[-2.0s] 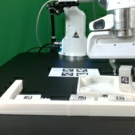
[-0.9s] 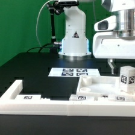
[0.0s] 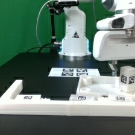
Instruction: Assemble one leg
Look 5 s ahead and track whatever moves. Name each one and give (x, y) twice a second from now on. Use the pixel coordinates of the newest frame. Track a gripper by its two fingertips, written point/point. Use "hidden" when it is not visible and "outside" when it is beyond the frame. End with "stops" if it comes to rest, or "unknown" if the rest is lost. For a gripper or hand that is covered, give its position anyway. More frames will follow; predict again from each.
gripper: (119, 76)/outside (125, 75)/(134, 75) (125, 75)/outside (128, 75)/outside (122, 74)/outside (117, 75)/outside (120, 76)/outside (125, 75)/outside (127, 76)/outside (125, 76)/outside (126, 75)/(134, 77)

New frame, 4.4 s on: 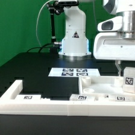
gripper: (125, 76)/outside (126, 75)/(134, 77) (122, 73)/outside (120, 73)/outside (121, 74)/outside (126, 74)/(134, 74) (126, 75)/outside (127, 75)/outside (121, 73)/outside (117, 74)/outside (120, 74)/outside

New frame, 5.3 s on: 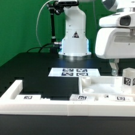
white table leg with tags: (129, 82) (129, 82) (129, 82) (128, 82) (128, 82) (128, 82) (128, 82) (129, 82) (130, 81) (125, 81) (122, 81)
white square tabletop: (107, 88) (107, 88) (107, 88) (107, 88) (107, 88) (107, 88) (107, 88) (107, 87) (107, 87) (105, 86) (103, 85)
gripper: (119, 75)/outside (123, 74)/(132, 74) (125, 74)/outside (126, 73)/outside (120, 72)/outside (120, 73)/outside (124, 75)/outside (128, 75)/outside (128, 75)/outside (120, 74)/(131, 76) (114, 73)/(125, 76)

